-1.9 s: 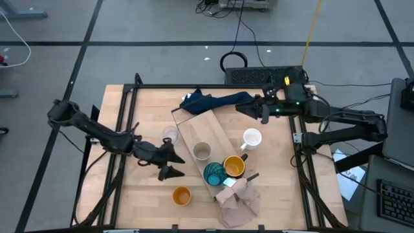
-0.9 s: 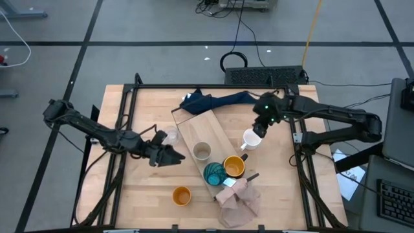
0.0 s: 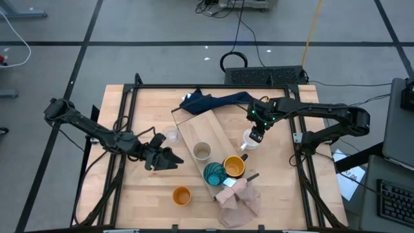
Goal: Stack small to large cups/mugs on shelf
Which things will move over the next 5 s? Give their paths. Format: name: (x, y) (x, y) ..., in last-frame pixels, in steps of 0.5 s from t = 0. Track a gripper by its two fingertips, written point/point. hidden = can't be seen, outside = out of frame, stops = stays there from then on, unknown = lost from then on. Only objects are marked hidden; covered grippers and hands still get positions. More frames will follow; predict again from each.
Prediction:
white mug: (252, 139) (252, 142) (251, 142) (244, 133) (236, 132) (230, 138) (226, 140) (223, 140) (222, 142) (221, 145) (220, 145)
robot's right gripper: (254, 133)/(256, 129) (256, 136)/(257, 133) (256, 134)/(256, 134) (249, 123)/(249, 123) (239, 118)/(239, 118) (232, 130)/(232, 130) (229, 128)/(229, 128) (227, 131)/(227, 131) (223, 133)/(223, 133) (223, 135)/(223, 135) (222, 137)/(222, 137)

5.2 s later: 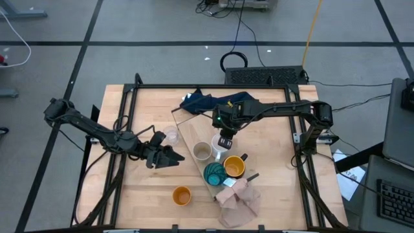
robot's left gripper: (185, 160)/(179, 165) (185, 160)/(179, 165) (185, 160)/(179, 165) (185, 160)/(179, 165) (185, 160)/(180, 166) (171, 152)/(174, 159) (168, 151)/(172, 157) (169, 150)/(173, 156) (167, 165)/(168, 168) (177, 157)/(173, 164) (174, 165)/(180, 181)
robot's right gripper: (223, 137)/(223, 137) (222, 138)/(222, 137) (221, 139)/(222, 136) (216, 137)/(217, 133) (214, 128)/(214, 124) (215, 109)/(216, 105) (216, 106)/(217, 103) (218, 108)/(219, 104) (221, 114)/(223, 111) (215, 106)/(217, 103) (223, 100)/(224, 97)

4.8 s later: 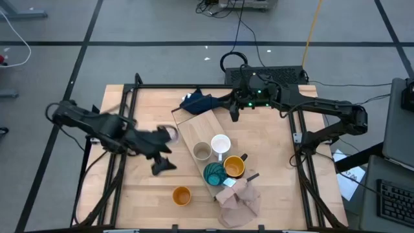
robot's left gripper: (171, 152)/(176, 167) (176, 168)/(185, 183) (171, 170)/(179, 186) (175, 168)/(178, 186) (178, 177)/(180, 196) (179, 175)/(182, 194) (180, 175)/(183, 193) (180, 177)/(183, 191) (179, 183)/(181, 190) (176, 186)/(178, 193) (178, 189)/(178, 189)
robot's right gripper: (217, 103)/(218, 100) (239, 100)/(240, 96) (250, 101)/(250, 97) stops

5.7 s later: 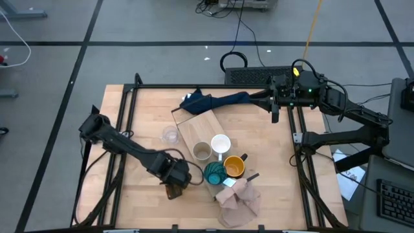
small orange cup: (174, 188) (169, 162) (168, 141) (180, 127) (192, 124) (190, 122) (187, 122) (187, 123) (187, 124) (189, 130) (190, 130)
robot's left gripper: (173, 179)/(173, 180) (165, 153)/(165, 154) (164, 136)/(164, 136) (174, 121)/(175, 122) (186, 118)/(186, 118) (182, 118)/(182, 119) (177, 116)/(177, 116) (180, 119)/(181, 119) (181, 118)/(181, 118) (183, 122)/(183, 122) (184, 123)/(185, 124)
robot's right gripper: (250, 100)/(250, 97) (249, 101)/(250, 97) (246, 102)/(247, 99) (245, 106)/(246, 102) (240, 115)/(240, 112) (240, 115)/(240, 112) (240, 115)/(240, 112) (239, 119)/(239, 116) stops

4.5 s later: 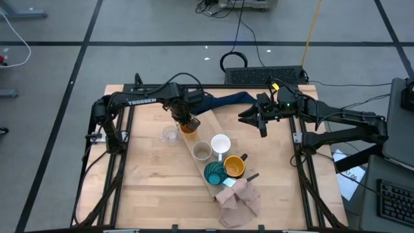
robot's left gripper: (183, 122)/(183, 122) (184, 123)/(185, 124) (184, 122)/(185, 123) (184, 122)/(186, 123) (181, 128)/(183, 129) (182, 127)/(183, 128) (181, 127)/(186, 130) (185, 123)/(191, 128) (179, 120)/(185, 127) (169, 127)/(172, 136) (163, 137)/(164, 146)

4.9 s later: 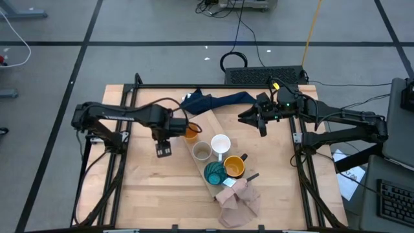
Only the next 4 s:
clear plastic cup: (170, 135) (170, 135) (171, 136) (171, 137) (170, 137) (169, 136) (169, 136) (172, 133) (184, 125)
robot's left gripper: (161, 137)/(163, 146) (167, 136)/(168, 145) (169, 133)/(168, 142) (171, 130)/(170, 139) (168, 134)/(167, 142) (170, 138)/(170, 140) (165, 140)/(165, 140) (164, 140)/(164, 140) (185, 125)/(185, 125)

